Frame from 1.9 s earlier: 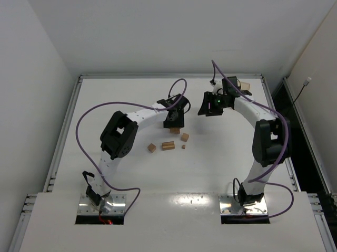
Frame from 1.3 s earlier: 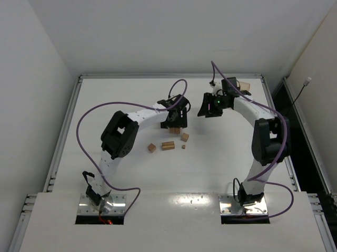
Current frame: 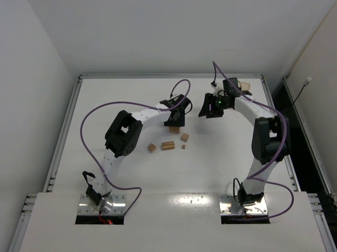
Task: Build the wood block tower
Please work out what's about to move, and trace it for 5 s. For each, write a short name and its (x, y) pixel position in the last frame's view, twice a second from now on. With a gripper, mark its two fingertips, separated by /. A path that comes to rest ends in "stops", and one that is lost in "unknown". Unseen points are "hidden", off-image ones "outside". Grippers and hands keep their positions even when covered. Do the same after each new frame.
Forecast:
robot's left gripper: (173, 126)/(180, 126) (169, 124)/(184, 125) (169, 118)/(185, 119) (159, 101)/(178, 103) (98, 104)/(116, 98) (101, 106)/(118, 101) (102, 108)/(118, 102) stops
robot's right gripper: (199, 116)/(205, 116) (199, 116)/(204, 117) (201, 115)/(206, 115) (199, 116)/(203, 114) (185, 149)/(187, 142) (181, 137)/(184, 131) (183, 139)/(186, 133) (185, 139)/(188, 134) (183, 137)/(187, 132) (185, 138)/(186, 136) (188, 116)/(191, 114)

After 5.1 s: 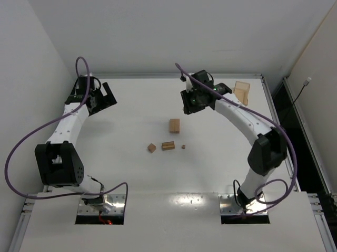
small wooden cube: hidden (179, 112) (175, 114) (175, 117) (175, 119) (175, 120) (174, 121) (174, 121) hidden hidden hidden
robot's left gripper: (100, 110)/(116, 102) (98, 110)/(114, 102) (98, 110)/(114, 102) (98, 111)/(114, 103) (99, 111)/(115, 103) (99, 112)/(115, 104) (99, 112)/(115, 104) (100, 113)/(115, 106) (96, 112)/(112, 104) (92, 111)/(108, 102) (92, 111)/(108, 102)
robot's right gripper: (185, 112)/(189, 111) (178, 116)/(182, 116) (173, 114)/(176, 114) (172, 118)/(176, 119) (173, 120)/(177, 120) (173, 121)/(177, 121) (170, 121)/(177, 121) (171, 115)/(178, 112) (154, 151)/(157, 143) (151, 151)/(157, 143) (146, 149)/(152, 141)

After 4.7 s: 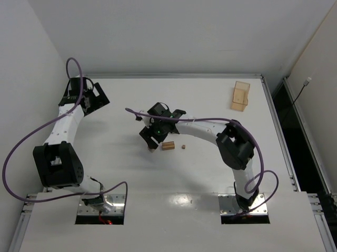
small wooden cube: (152, 148) (152, 148) (152, 148) hidden hidden (175, 123) (174, 125) stops
robot's left gripper: (92, 111)/(108, 102) (93, 111)/(109, 103) (94, 112)/(110, 104) (92, 113)/(108, 104) (85, 116)/(101, 107) (85, 117)/(101, 107) (87, 117)/(103, 107) (89, 117)/(104, 108) stops
robot's right gripper: (150, 148)/(155, 139) (146, 149)/(152, 141) (149, 150)/(153, 144) (154, 140)/(156, 137) (170, 109)/(174, 108) (173, 123)/(177, 123) (171, 126)/(175, 126) (170, 126)/(174, 126) (171, 127)/(175, 127) (172, 126)/(176, 126) (173, 125)/(177, 125)

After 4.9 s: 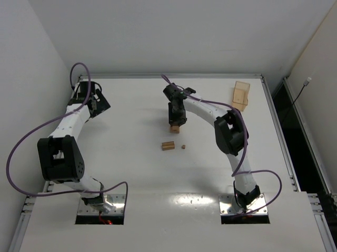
wooden triangular roof block: (168, 146) (168, 146) (168, 146) (168, 146) (168, 146) (168, 146) (168, 146) (168, 146) (168, 146) (168, 146) (161, 134)
robot's left gripper: (91, 118)/(106, 109) (91, 118)/(106, 108) (91, 118)/(107, 109) (91, 122)/(107, 112) (93, 122)/(107, 113) (96, 119)/(110, 111) (96, 121)/(110, 113) (96, 122)/(110, 114) (97, 124)/(111, 115) (98, 124)/(111, 115) (96, 126)/(111, 117)
robot's right gripper: (173, 125)/(177, 125) (173, 124)/(176, 125) (170, 125)/(179, 125) (171, 128)/(182, 125) (182, 148)/(180, 136) (175, 146)/(172, 139) (167, 147)/(165, 140) (166, 148)/(165, 142) (168, 148)/(166, 142) (169, 148)/(168, 145) (162, 138)/(162, 135)

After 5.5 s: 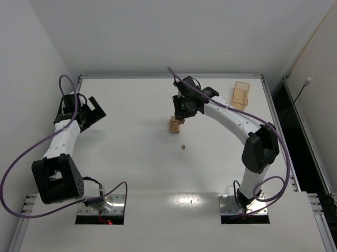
robot's right gripper: (176, 118)/(180, 117) (176, 117)/(179, 117) (172, 117)/(176, 117) (172, 116)/(176, 116) (172, 117)/(176, 117) (172, 117)/(175, 117) (172, 119)/(175, 119) stops

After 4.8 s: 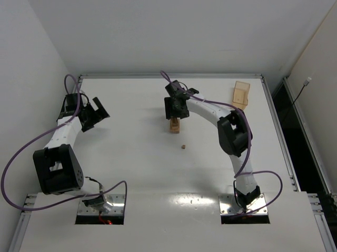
robot's right gripper: (169, 119)/(178, 118) (169, 119)/(178, 118) (170, 119)/(177, 119) (167, 120)/(179, 118) (165, 120)/(176, 118) (168, 119)/(176, 118) (170, 118)/(176, 117) (169, 119)/(178, 117) (168, 121)/(181, 119) (168, 122)/(181, 117) (191, 152)/(192, 145)

